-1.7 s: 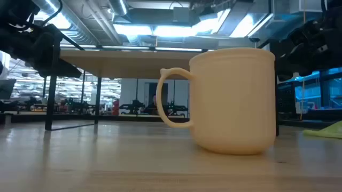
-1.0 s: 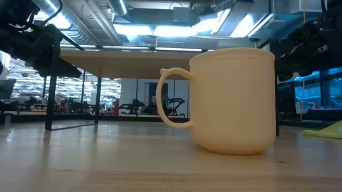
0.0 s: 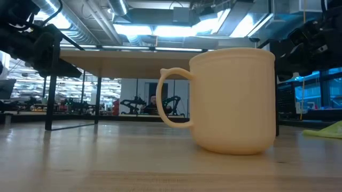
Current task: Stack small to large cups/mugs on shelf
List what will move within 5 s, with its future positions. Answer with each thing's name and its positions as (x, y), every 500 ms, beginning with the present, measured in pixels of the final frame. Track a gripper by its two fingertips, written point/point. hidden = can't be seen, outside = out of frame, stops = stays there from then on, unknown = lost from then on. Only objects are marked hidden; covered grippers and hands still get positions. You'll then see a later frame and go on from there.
robot's right gripper: (261, 65)/(257, 67) (261, 65)/(257, 67) (261, 65)/(257, 67) (259, 65)/(256, 64) (266, 42)/(261, 45) (256, 32)/(255, 37) (266, 4)/(265, 9) (313, 11)/(312, 15) outside outside outside

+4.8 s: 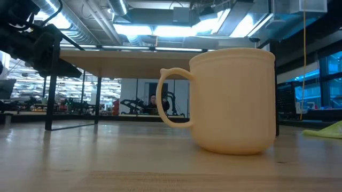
wooden shelf with black metal frame: (162, 72) (162, 72) (162, 72) (162, 72) (162, 72) (172, 61) stops
robot's left gripper: (80, 75)/(80, 74) (80, 75)/(80, 74) (80, 75)/(80, 74) (80, 75)/(80, 74) (84, 68)/(85, 66) outside outside (57, 4)/outside (37, 32)/(33, 27) (38, 14)/(33, 8) (49, 20)/(45, 15)

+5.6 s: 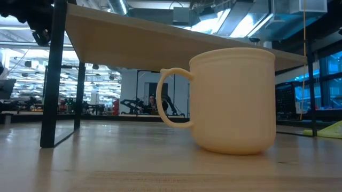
wooden shelf with black metal frame: (174, 59) (174, 59) (175, 59) (179, 60) (189, 64) (193, 67) stops
robot's left gripper: (69, 24)/(67, 20) (69, 56)/(68, 53) (65, 59)/(65, 59) (87, 70)/(87, 70) (94, 86)/(94, 86) (102, 87)/(102, 87) (91, 79)/(91, 79) (92, 65)/(92, 65) (91, 61)/(91, 61) (90, 73)/(90, 73) (97, 77)/(97, 77)
robot's right gripper: outside outside outside outside outside outside outside outside (339, 30)/(333, 35) (321, 39)/(318, 44) (299, 50)/(300, 56)

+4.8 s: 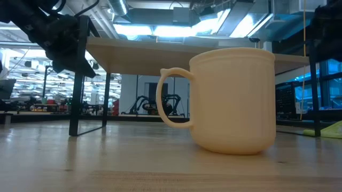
wooden shelf with black metal frame: (192, 68) (192, 68) (178, 68) (176, 69) (179, 70) stops
robot's left gripper: (94, 75)/(94, 75) (98, 89)/(98, 89) (106, 86)/(106, 86) (107, 87)/(107, 87) (109, 85)/(109, 85) (106, 95)/(106, 95) (98, 78)/(98, 78) (64, 60)/(64, 59) outside outside outside
robot's right gripper: (306, 58)/(306, 62) (288, 67)/(289, 73) (268, 68)/(269, 75) (265, 75)/(266, 81) (262, 70)/(263, 75) (263, 74)/(264, 79) (260, 52)/(261, 56) (259, 46)/(261, 50) (258, 48)/(259, 52) (252, 50)/(253, 54) (242, 45)/(242, 50)

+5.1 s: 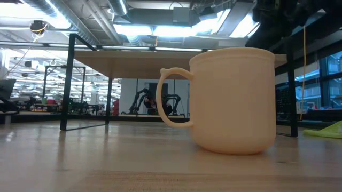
robot's right gripper: (242, 45)/(242, 50) (237, 35)/(237, 41) outside outside/(287, 4) (288, 10)/(286, 16) (285, 15)/(283, 21) stops

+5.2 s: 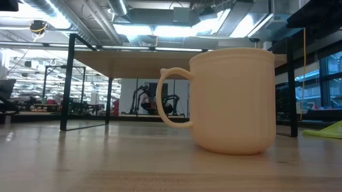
teal mug with white handle: hidden hidden hidden hidden hidden (103, 13) (107, 15) (113, 19) (119, 23) (123, 26) (124, 27)
robot's left gripper: outside outside outside outside outside outside (119, 1)/(118, 0) (125, 29)/(125, 28) (131, 22)/(130, 21) (132, 31)/(131, 30) (135, 32)/(134, 31)
robot's right gripper: (285, 20)/(284, 25) (285, 20)/(284, 25) (285, 20)/(284, 26) (285, 22)/(284, 27) (285, 22)/(284, 27) (284, 24)/(284, 28) (289, 35)/(289, 39) (289, 35)/(289, 39) (289, 37)/(290, 41) stops

